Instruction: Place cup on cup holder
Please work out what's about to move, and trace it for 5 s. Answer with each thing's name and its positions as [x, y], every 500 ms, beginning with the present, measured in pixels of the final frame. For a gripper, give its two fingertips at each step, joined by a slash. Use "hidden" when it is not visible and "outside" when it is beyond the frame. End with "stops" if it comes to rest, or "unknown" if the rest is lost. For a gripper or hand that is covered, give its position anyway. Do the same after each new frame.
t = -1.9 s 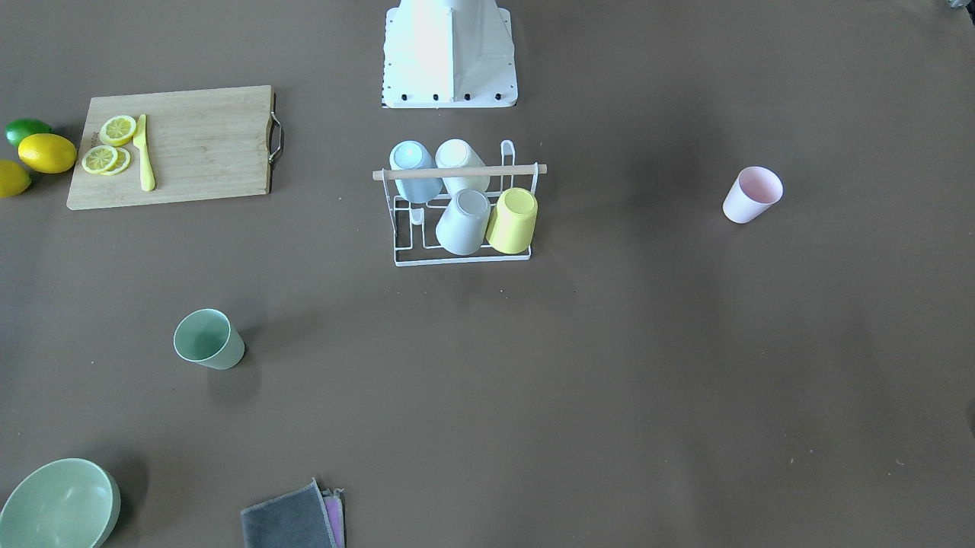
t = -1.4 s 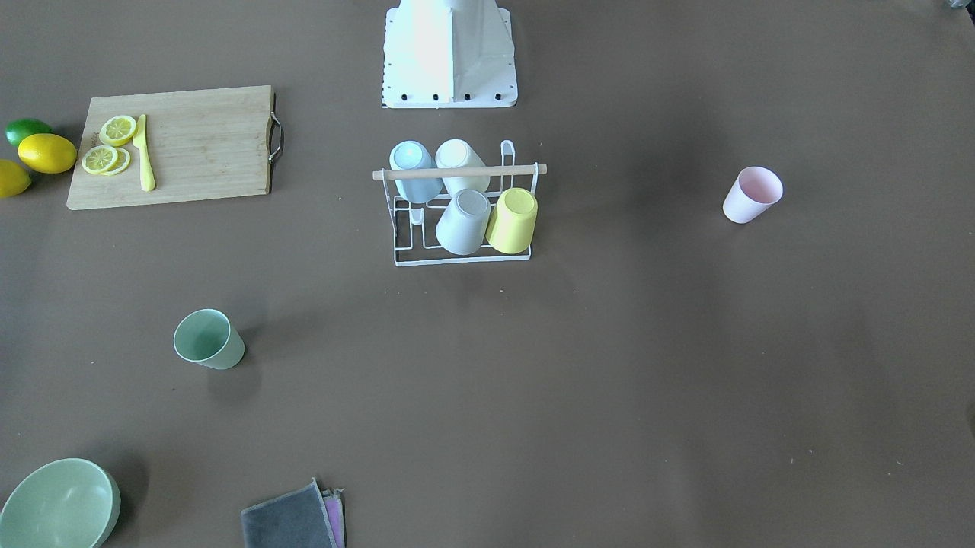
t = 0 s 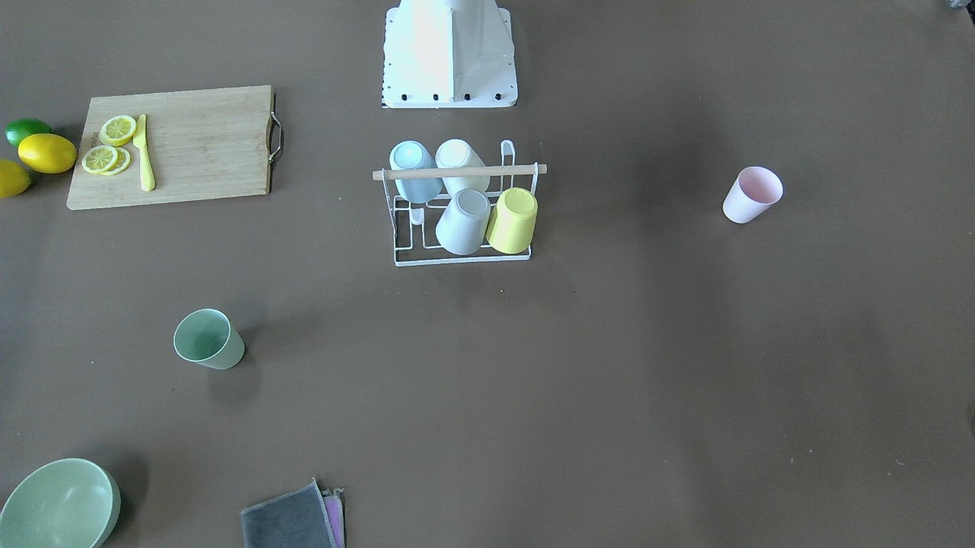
robot's left gripper: outside outside outside outside outside outside outside outside [957, 211]/[901, 205] [900, 243]/[842, 237] [838, 261]/[779, 254]
robot's right gripper: outside outside outside outside outside [10, 288]/outside [39, 330]/outside [119, 358]/[36, 370] [185, 390]/[107, 401] [206, 387]/[136, 401] [222, 384]/[156, 398]

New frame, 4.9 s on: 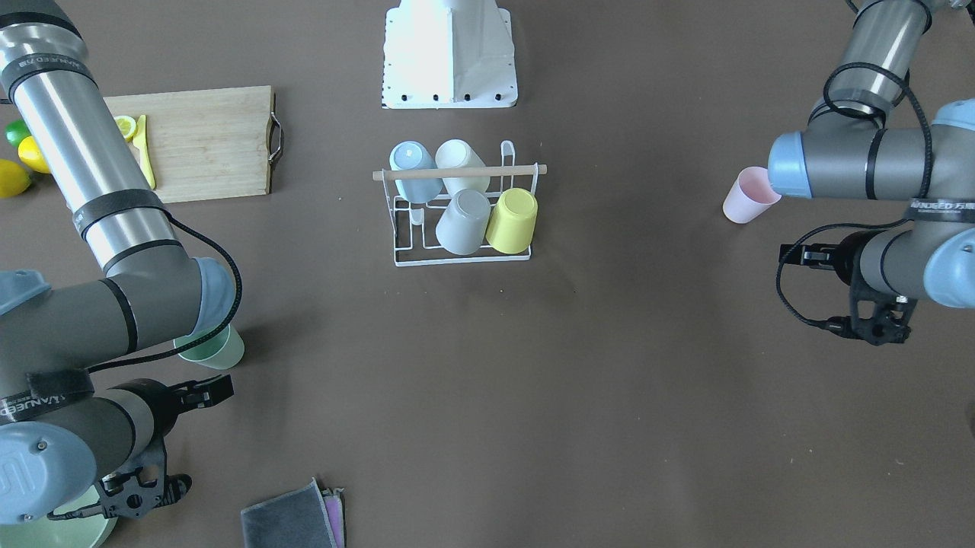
robot's left gripper: [846, 259]/[787, 253] [816, 249]/[759, 240] [816, 240]/[757, 229] [812, 232]/[754, 222] [797, 233]/[741, 216] [780, 227]/[729, 206] [766, 219]/[717, 197] [766, 216]/[719, 192] [764, 211]/[719, 186] [767, 206]/[723, 181] [771, 200]/[727, 175]
robot's right gripper: [220, 383]/[153, 397] [239, 381]/[174, 393] [246, 369]/[184, 380] [249, 363]/[189, 373] [259, 353]/[200, 363] [259, 343]/[199, 354] [252, 338]/[193, 351] [250, 336]/[191, 351] [252, 336]/[195, 350] [242, 338]/[199, 349] [235, 352]/[188, 364]

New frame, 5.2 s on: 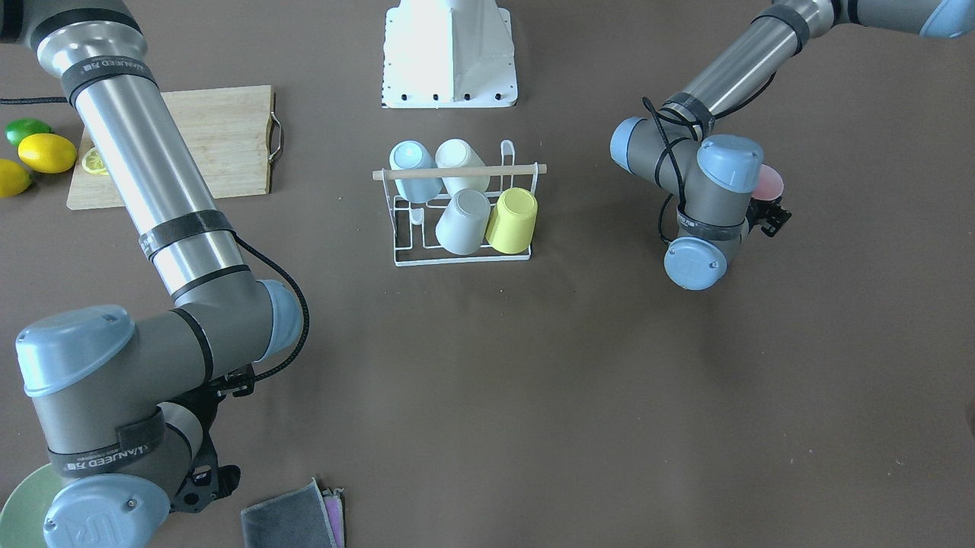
green cup: hidden [172, 365] [177, 387] [182, 411] [188, 427] [197, 409] [221, 382] [287, 326] [360, 263] [404, 232] [422, 226]
pink cup: [753, 195] [762, 193] [746, 209] [727, 226] [701, 233] [643, 193] [598, 155] [574, 128] [542, 110] [523, 107] [518, 115]
robot's left gripper: [773, 199]/[729, 174] [780, 197]/[745, 178] [794, 212]/[756, 195] [755, 238]/[716, 220] [723, 245]/[684, 224] [658, 222]/[620, 199] [609, 171]/[569, 147] [592, 141]/[550, 120] [555, 117]/[514, 98] [537, 123]/[497, 105] [533, 131]/[494, 115]
robot's right gripper: [235, 360]/[187, 372] [217, 369]/[166, 387] [226, 365]/[171, 384] [237, 400]/[182, 421] [234, 426]/[177, 451] [246, 426]/[193, 457] [266, 373]/[219, 413] [352, 284]/[319, 334] [410, 227]/[386, 276] [428, 217]/[407, 265] [452, 208]/[433, 254]

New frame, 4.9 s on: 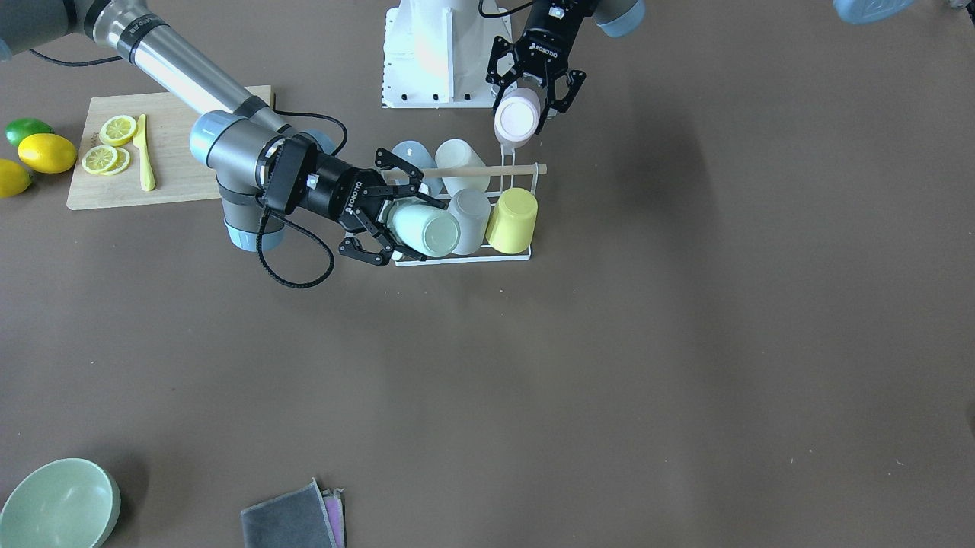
green cup: [422, 227] [423, 225] [423, 223] [422, 221] [419, 218] [415, 215] [416, 210] [422, 206] [421, 209] [417, 216] [415, 223]
pink cup: [518, 114] [518, 120] [519, 126] [519, 134] [517, 144] [516, 154] stops
robot's left gripper: [534, 130]/[495, 114] [533, 135]/[494, 120] [536, 142]/[497, 126] [534, 147]/[494, 133] [532, 150]/[493, 136] [534, 150]/[491, 135] [541, 150]/[487, 130] [583, 173]/[525, 151] [655, 231]/[594, 210] [755, 276]/[693, 260] [882, 272]/[823, 273]
robot's right gripper: [448, 211]/[429, 258] [456, 199]/[440, 246] [450, 205]/[435, 250] [444, 206]/[429, 252] [437, 203]/[423, 249] [436, 196]/[422, 242] [438, 194]/[425, 240] [446, 187]/[434, 233] [442, 183]/[430, 229] [438, 185]/[427, 231] [433, 178]/[416, 240]

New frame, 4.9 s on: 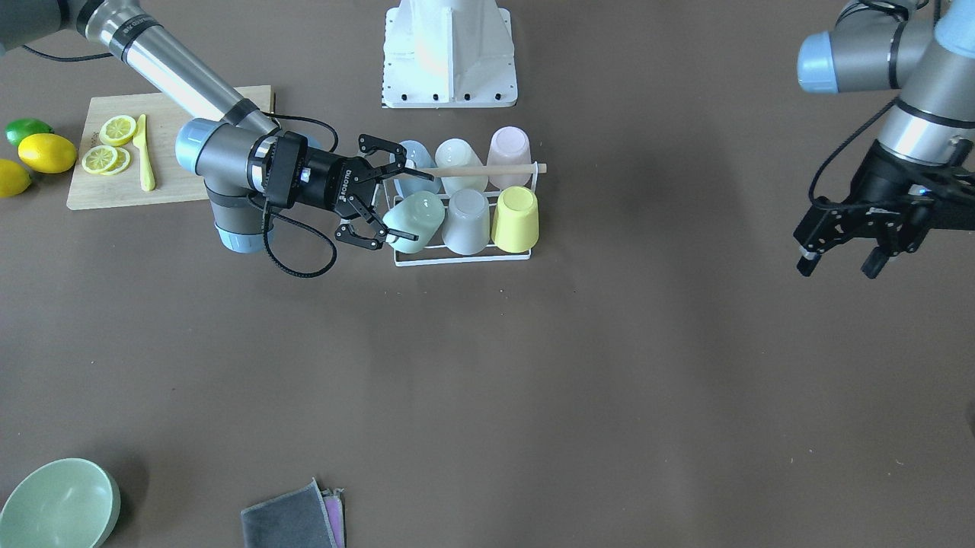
robot's left gripper: [858, 278]/[798, 274] [958, 245]/[909, 263] outside outside outside outside outside outside stops
robot's right gripper: [435, 182]/[420, 237] [416, 191]/[395, 258] [332, 307]/[287, 370] [231, 429]/[166, 474] [225, 369]/[152, 395] [163, 221]/[95, 236] outside outside outside outside outside

